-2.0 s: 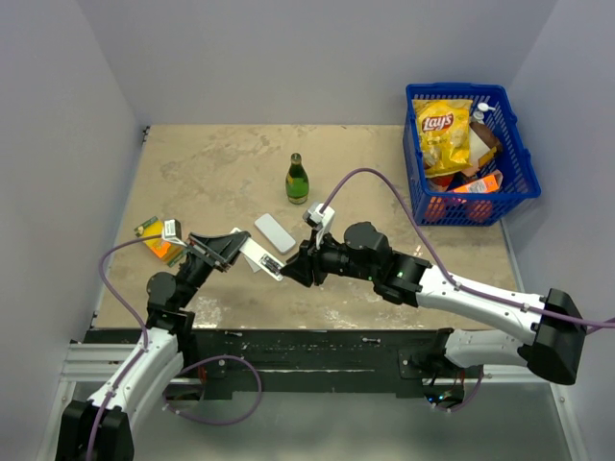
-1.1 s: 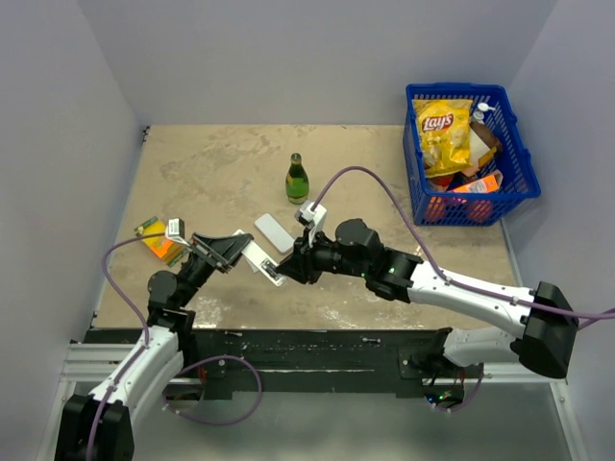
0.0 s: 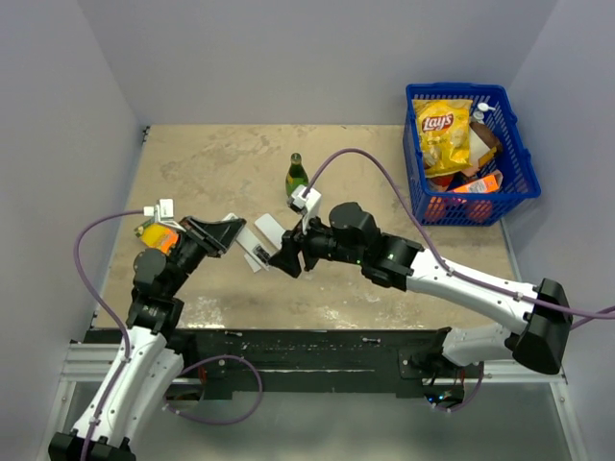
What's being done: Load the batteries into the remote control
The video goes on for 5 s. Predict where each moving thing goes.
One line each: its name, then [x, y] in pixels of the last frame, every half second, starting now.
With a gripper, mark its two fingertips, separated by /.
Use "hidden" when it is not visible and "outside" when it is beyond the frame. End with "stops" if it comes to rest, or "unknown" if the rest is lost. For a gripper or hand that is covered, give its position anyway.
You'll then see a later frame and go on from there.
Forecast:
white remote control with open battery compartment: [248, 241] [223, 243] [198, 244] [177, 246] [177, 246] [177, 246] [185, 246] [223, 251] [243, 255] [249, 252] [229, 240]
small white battery cover: [252, 261] hidden hidden hidden hidden [308, 298] [308, 298] hidden hidden hidden hidden
robot's left gripper: [240, 219]/[242, 219] [171, 215]/[178, 213] [160, 225]/[167, 222] [159, 226]/[166, 223] [159, 226]/[166, 224] [160, 226]/[167, 224] [168, 226]/[175, 224] [213, 230]/[218, 229] [238, 242]/[241, 241] [240, 232]/[242, 232] [227, 234]/[231, 232]
robot's right gripper: [269, 260]/[282, 243] [264, 262]/[277, 250] [253, 274]/[266, 263] [253, 268]/[260, 262] [281, 287]/[286, 281] [305, 308]/[316, 293] [307, 303]/[310, 298] [309, 298]/[311, 295] [302, 284]/[305, 281] [288, 271]/[290, 268] [291, 272]/[293, 270]

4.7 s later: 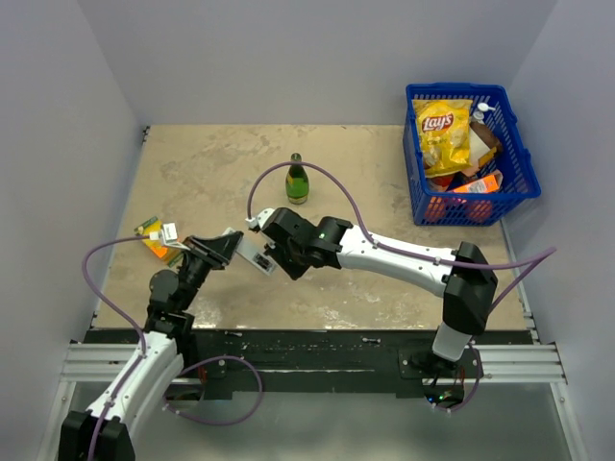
white remote control with open battery compartment: [250, 252] [209, 230] [212, 229] [234, 244] [262, 257] [282, 260] [295, 256] [312, 248] [324, 242] stops
robot's left gripper: [237, 232]/[240, 232] [201, 214]/[206, 212] [192, 202]/[198, 201] [223, 215]/[228, 215] [263, 238]/[266, 238] [281, 237]/[284, 237] [285, 232]/[289, 232] [220, 215]/[246, 200] [126, 257]/[144, 229] [123, 290]/[131, 271] [123, 290]/[128, 275]
robot's right gripper: [289, 270]/[289, 269] [293, 274]/[303, 264] [296, 250]/[318, 236] [284, 238]/[306, 225] [275, 254]/[297, 236] [273, 263]/[293, 247] [280, 258]/[289, 251] [309, 250]/[319, 244] [317, 244]/[328, 238] stops

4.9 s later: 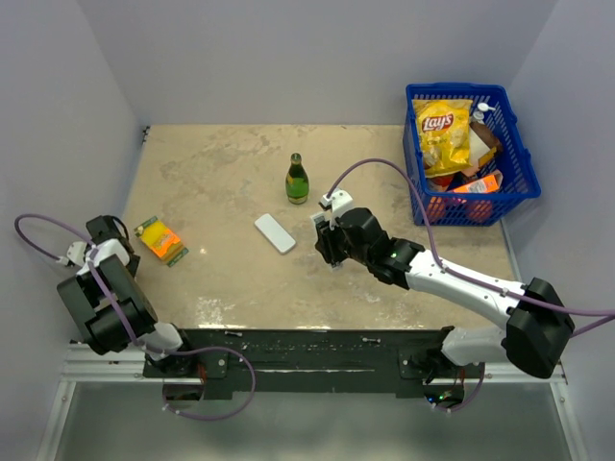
white remote control with open battery compartment: [326, 241] [326, 241] [326, 241] [328, 239] [329, 240] [330, 241] [330, 241] [330, 241] [336, 240] [342, 239] [328, 241]
small white battery cover: hidden hidden [139, 275] [188, 258] hidden [219, 257] [219, 257] [227, 259] [268, 273] [288, 280] [288, 280]
robot's left gripper: [123, 291]/[128, 274] [123, 286]/[126, 276] [130, 280]/[132, 274] [197, 264]/[201, 259] [248, 275]/[263, 270] [201, 265]/[222, 247] [207, 265]/[221, 252] [216, 261]/[223, 255] [265, 277]/[275, 276] [282, 280]/[301, 278] [264, 251]/[288, 243]
robot's right gripper: [318, 244]/[329, 238] [318, 244]/[329, 238] [318, 246]/[329, 239] [319, 243]/[329, 236] [321, 243]/[332, 237] [321, 245]/[332, 238] [321, 245]/[332, 238] [321, 245]/[332, 238] [327, 242]/[338, 236] [336, 244]/[348, 239] [322, 245]/[332, 238]

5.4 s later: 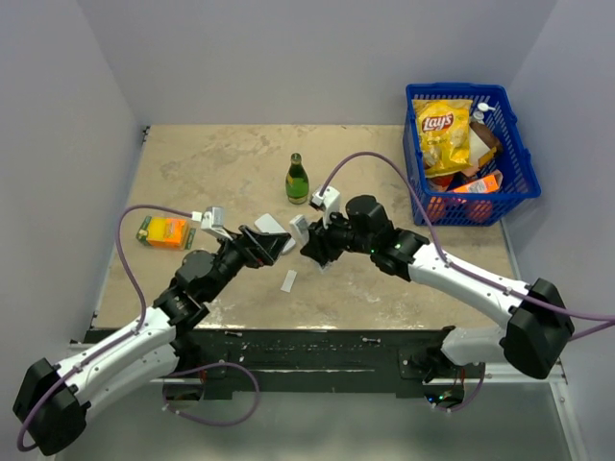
white remote control with open battery compartment: [310, 244] [294, 250] [287, 252] [238, 231] [188, 232] [194, 238] [196, 237] stops
small white battery cover: [288, 280] [288, 280] [288, 280] [288, 280] [288, 280] [288, 280] [292, 282] [298, 278] [304, 279] hidden hidden
robot's left gripper: [268, 233]/[288, 233] [281, 231]/[294, 232] [281, 228]/[285, 228] [229, 211]/[236, 210] [174, 213]/[181, 211] [183, 219]/[190, 217] [185, 217]/[193, 216] stops
robot's right gripper: [302, 250]/[310, 241] [285, 255]/[292, 245] [279, 256]/[286, 246] [281, 256]/[302, 242] [277, 282]/[303, 265] [280, 284]/[307, 267] [297, 290]/[323, 272] [307, 284]/[325, 273] [300, 283]/[312, 275] [301, 288]/[311, 282] [301, 286]/[310, 280]

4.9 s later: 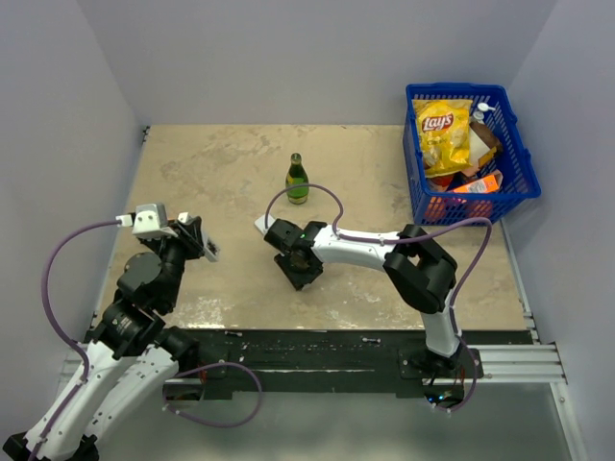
white remote control with open battery compartment: [200, 237] [206, 239] [225, 244] [245, 249] [253, 255] [255, 261] [260, 261] stops
robot's left gripper: [189, 217]/[197, 216] [194, 218]/[201, 217] [221, 235]/[227, 234] [239, 240]/[243, 239] [241, 235]/[245, 235] [245, 243]/[249, 242] [252, 241]/[256, 241] stops
robot's right gripper: [300, 287]/[309, 281] [301, 285]/[309, 279] [302, 283]/[308, 279] [305, 282]/[310, 278] [298, 273]/[303, 269] [295, 272]/[300, 267] [285, 273]/[289, 268] stops

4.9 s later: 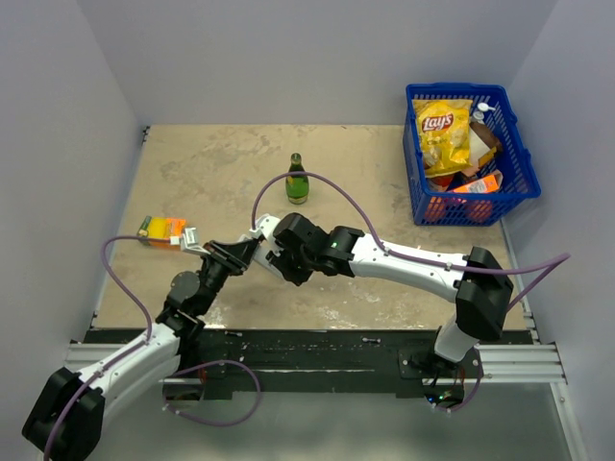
white remote control with open battery compartment: [263, 257] [265, 257] [265, 257] [265, 256] [264, 255] [265, 255] [268, 257] [263, 259] [252, 256] [238, 252] [231, 250]
small white battery cover: hidden hidden hidden [279, 271] [279, 271] [279, 270] [290, 328] [295, 345] stops
robot's left gripper: [255, 239]/[257, 238] [257, 239]/[260, 238] [258, 239]/[261, 238] [257, 238]/[260, 237] [257, 237]/[259, 236] [256, 238]/[258, 236] [258, 241]/[258, 238] [256, 241]/[257, 238] [233, 236]/[237, 233] [220, 232]/[225, 230] [217, 233]/[222, 231]
robot's right gripper: [287, 276]/[290, 270] [287, 276]/[290, 271] [287, 277]/[291, 271] [288, 275]/[291, 269] [287, 272]/[290, 267] [287, 269]/[290, 265] [288, 261]/[291, 257] [295, 258]/[301, 251] [295, 305]/[310, 291] [283, 335]/[299, 324] [285, 340]/[302, 332]

